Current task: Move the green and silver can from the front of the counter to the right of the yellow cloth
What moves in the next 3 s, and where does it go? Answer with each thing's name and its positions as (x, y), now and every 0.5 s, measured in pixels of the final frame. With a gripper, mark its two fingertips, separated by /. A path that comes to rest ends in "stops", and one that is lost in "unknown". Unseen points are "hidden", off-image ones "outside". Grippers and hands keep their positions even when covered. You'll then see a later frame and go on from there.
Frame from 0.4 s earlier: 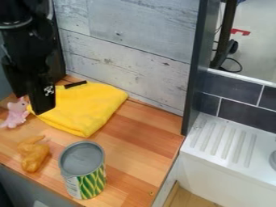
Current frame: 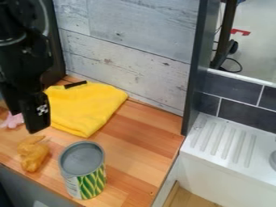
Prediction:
green and silver can: (83, 170) (83, 170) (83, 170) (101, 153) (131, 125) (145, 119) (147, 118)
black robot gripper: (16, 114)/(39, 130) (29, 144)/(51, 162) (42, 175)/(63, 194) (69, 166)/(90, 182) (104, 131)/(128, 142) (118, 118)/(142, 127) (66, 114)/(92, 125)

